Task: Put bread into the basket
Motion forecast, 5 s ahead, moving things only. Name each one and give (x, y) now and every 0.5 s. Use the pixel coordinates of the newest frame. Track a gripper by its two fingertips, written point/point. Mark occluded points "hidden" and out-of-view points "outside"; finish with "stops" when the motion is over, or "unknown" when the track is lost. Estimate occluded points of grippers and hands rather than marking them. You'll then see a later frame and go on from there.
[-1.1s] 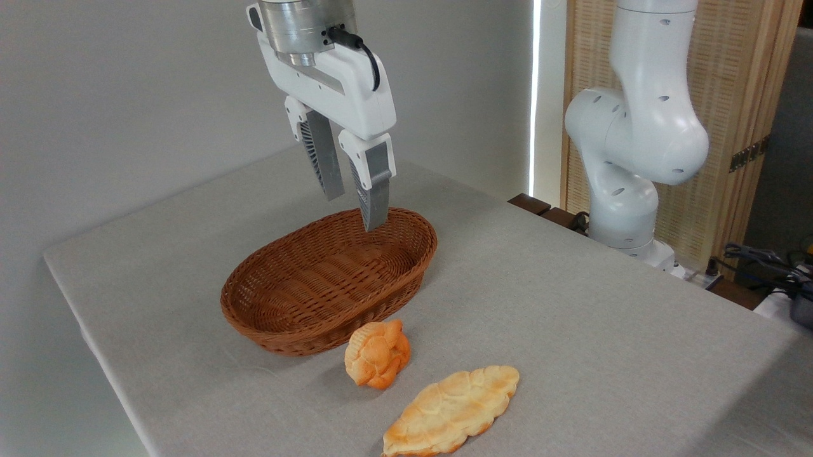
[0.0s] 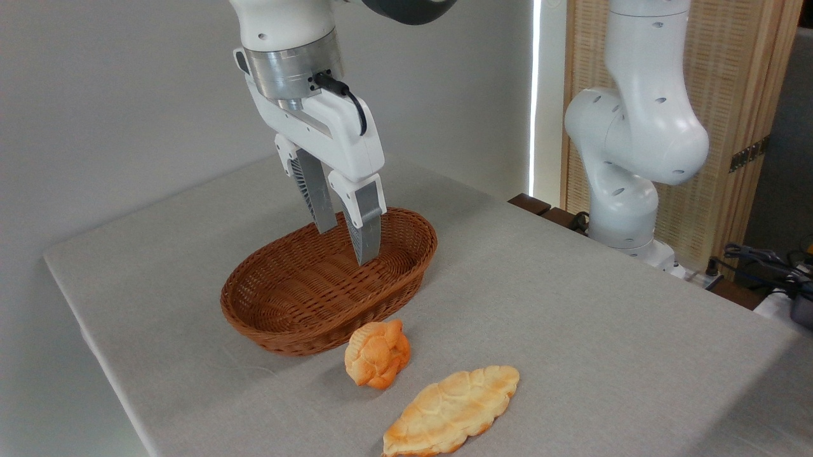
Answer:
round orange bread roll: (377, 354) (377, 354) (377, 354) (377, 354) (377, 354) (377, 354) (377, 355) (354, 331) (314, 291) (290, 270) (302, 267)
robot gripper: (327, 231)/(367, 261) (327, 237)/(368, 270) (330, 242)/(372, 274) (322, 282)/(366, 317) (352, 326)/(392, 358) (357, 339)/(396, 371) (359, 345)/(389, 369) (340, 321)/(362, 340) (302, 278)/(323, 298) (280, 256)/(298, 276) (279, 263)/(295, 284)

